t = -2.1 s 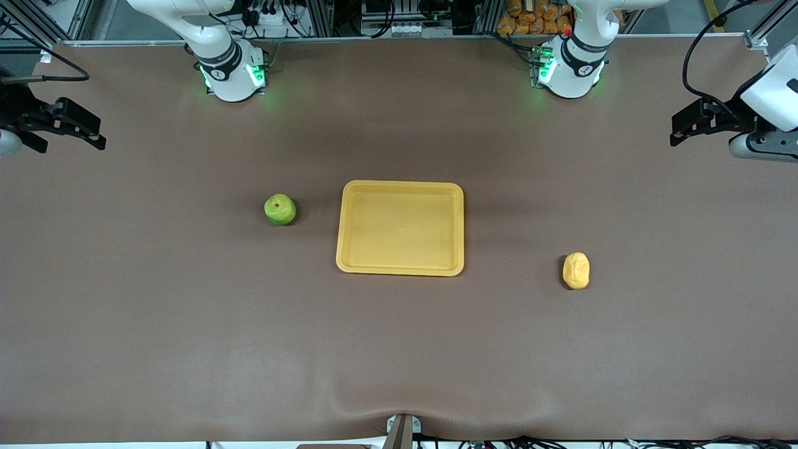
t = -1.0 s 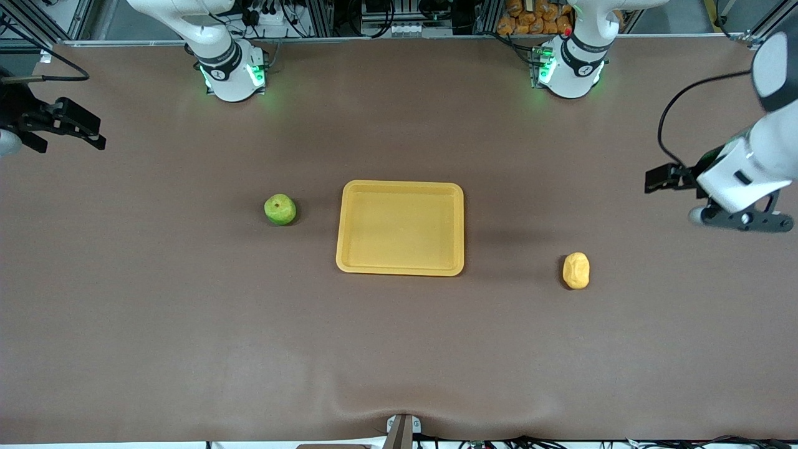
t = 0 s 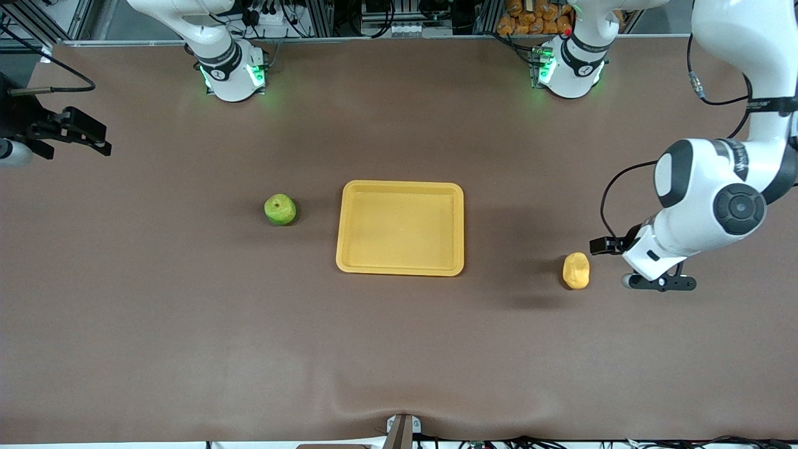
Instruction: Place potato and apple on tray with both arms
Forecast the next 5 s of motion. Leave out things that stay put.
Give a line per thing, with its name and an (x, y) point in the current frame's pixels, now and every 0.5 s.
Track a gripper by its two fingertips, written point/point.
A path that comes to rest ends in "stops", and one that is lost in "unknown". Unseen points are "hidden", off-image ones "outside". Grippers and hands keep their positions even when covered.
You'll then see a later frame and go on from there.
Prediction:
yellow potato: (576, 271) (576, 271) (576, 271) (577, 271) (578, 272) (595, 265) (634, 249) (586, 226) (522, 210) hidden hidden
robot's left gripper: (598, 254)/(637, 255) (580, 273)/(615, 272) (572, 278)/(606, 276) (568, 275)/(597, 272) (573, 276)/(591, 273) (588, 272)/(608, 269) (629, 257)/(650, 251) (586, 229)/(608, 225) (520, 213)/(542, 208) (455, 210)/(475, 205) (440, 222)/(459, 219)
robot's right gripper: (56, 155)/(109, 151) (78, 171)/(128, 166) (101, 184)/(148, 178) (143, 194)/(186, 191) (171, 200)/(210, 198) (214, 193)/(253, 196) (244, 192)/(280, 197) (253, 198)/(286, 203) (259, 198)/(290, 205) (267, 201)/(296, 211) (267, 201)/(296, 212)

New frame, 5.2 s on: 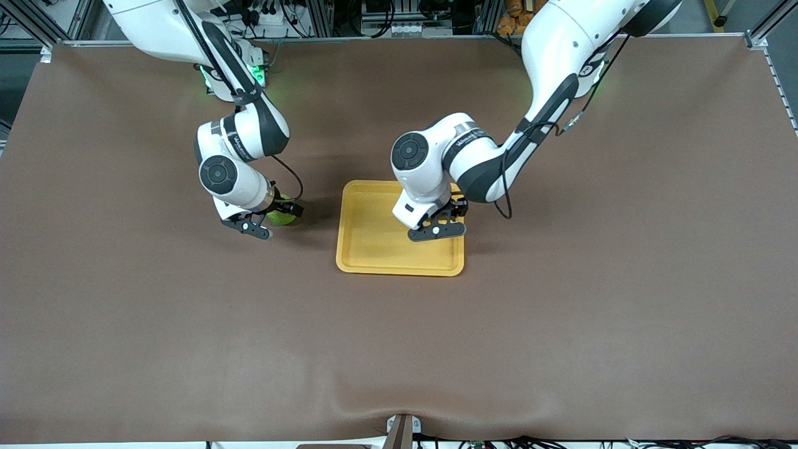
green apple: (281, 210) (283, 211) (278, 211) (279, 211) (303, 213) (339, 217) (357, 221) stops
robot's left gripper: (436, 223)/(455, 220) (438, 229)/(455, 225) (429, 230)/(458, 224) (443, 250)/(479, 238) (531, 276)/(572, 261) (580, 258)/(625, 245) (614, 228)/(663, 220) (658, 191)/(711, 187) (670, 173)/(723, 168) (678, 159)/(733, 157) (676, 154)/(730, 153)
robot's right gripper: (267, 201)/(296, 212) (271, 204)/(296, 214) (263, 203)/(289, 212) (263, 205)/(292, 214) (288, 203)/(316, 214) (327, 205)/(353, 219) (345, 212)/(370, 227) (350, 212)/(374, 227) (348, 211)/(375, 229) (336, 214)/(364, 232) (302, 220)/(331, 243)

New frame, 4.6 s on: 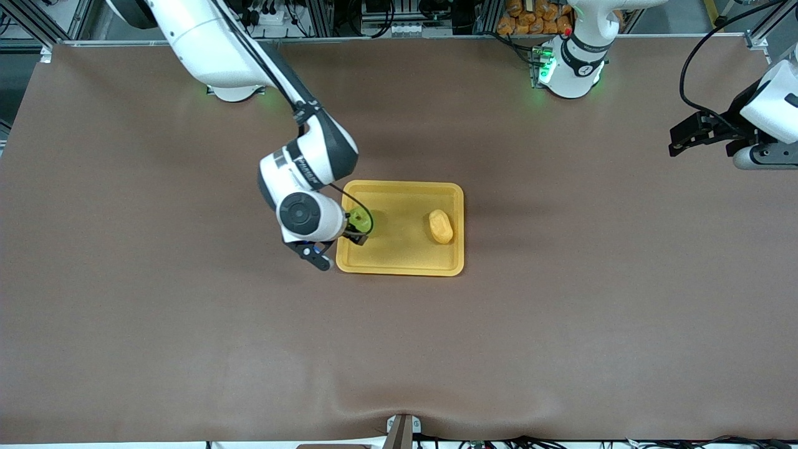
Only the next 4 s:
robot's right gripper: (330, 214)/(358, 234) (294, 222)/(324, 245) (257, 229)/(287, 255) (212, 229)/(246, 250) (169, 224)/(209, 236) (132, 199)/(177, 206) (65, 169)/(116, 169) (63, 136)/(114, 136) (67, 140)/(118, 140)

